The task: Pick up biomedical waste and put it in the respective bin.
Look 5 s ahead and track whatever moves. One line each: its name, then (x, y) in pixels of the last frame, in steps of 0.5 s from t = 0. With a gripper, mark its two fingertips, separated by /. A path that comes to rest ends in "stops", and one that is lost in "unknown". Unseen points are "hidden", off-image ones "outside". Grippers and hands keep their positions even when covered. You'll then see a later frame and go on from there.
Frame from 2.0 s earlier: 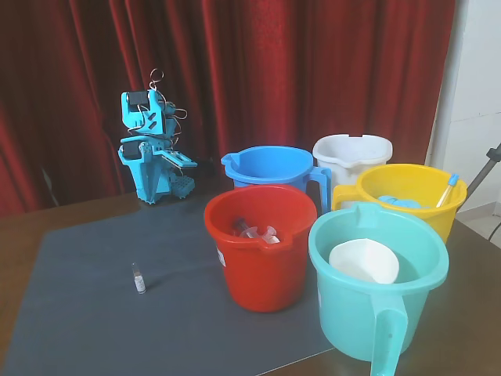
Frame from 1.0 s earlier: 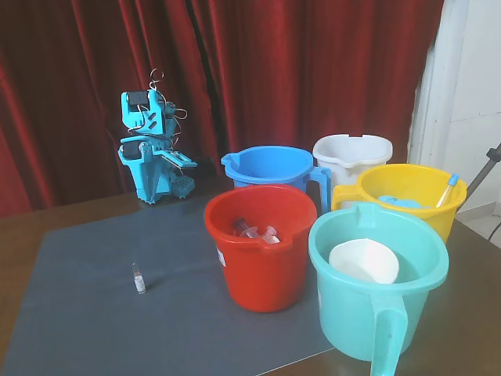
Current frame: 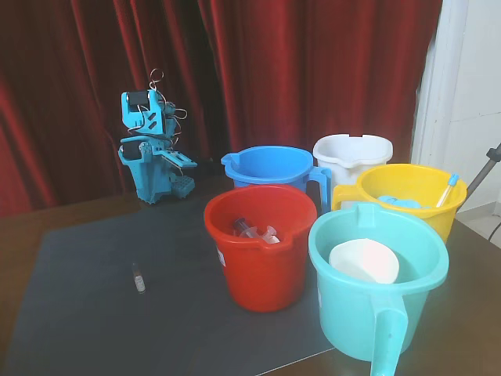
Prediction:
gripper: (153, 202)/(153, 202) (129, 172)/(128, 172) (145, 183)/(137, 183) (163, 190)/(123, 195) (169, 230)/(127, 237) (177, 282)/(136, 290) (157, 291)/(114, 297) (145, 294)/(102, 299) (159, 292)/(116, 299) (161, 300)/(123, 307) (165, 317)/(150, 320)

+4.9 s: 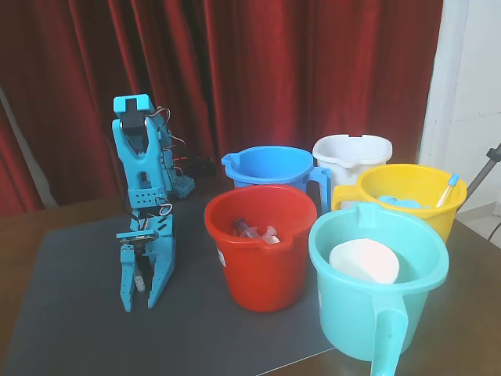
gripper: (163, 316)/(148, 318) (164, 316)/(164, 316) (142, 309)/(142, 309) (138, 298)/(138, 298) (137, 294)/(137, 294) (131, 274)/(131, 274) (130, 267)/(126, 267) (129, 270)/(107, 265) (126, 246)/(124, 245) (125, 236)/(125, 236) (130, 243)/(119, 237)

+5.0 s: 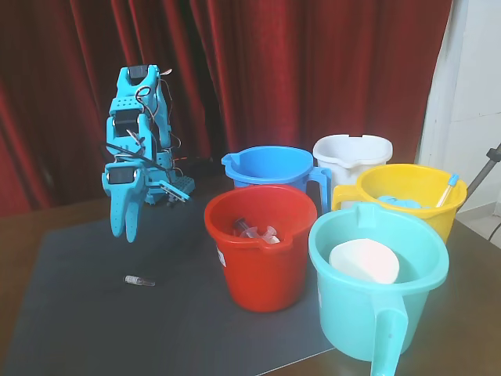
small glass ampoule with white label: (139, 280) (139, 280) (139, 280) (139, 280) (139, 280) (139, 280) (139, 280) (139, 280) (140, 280) (141, 278) (126, 275)
gripper: (130, 242)/(119, 237) (129, 244)/(117, 245) (135, 242)/(129, 249) (134, 265)/(130, 272) (133, 276)/(127, 284) (134, 273)/(129, 282) (134, 273)/(129, 282) (136, 280)/(133, 286) (136, 280)/(134, 286) (128, 286)/(127, 288) (120, 286)/(119, 288)

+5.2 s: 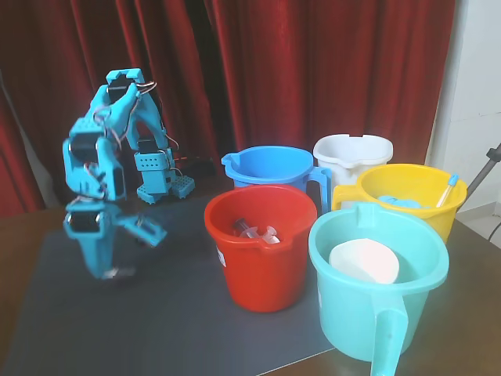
small glass ampoule with white label: (117, 273) (181, 203) (245, 132) (254, 104) (258, 114) (265, 128) (272, 141) (272, 141) hidden hidden hidden
gripper: (109, 274)/(107, 276) (152, 206)/(150, 207) (214, 146)/(213, 145) (245, 113)/(244, 112) (250, 121)/(250, 121) (256, 134)/(257, 134) (263, 147)/(263, 147) (263, 148)/(265, 149) (254, 130)/(255, 129) (157, 65)/(157, 65) (152, 136)/(152, 136)

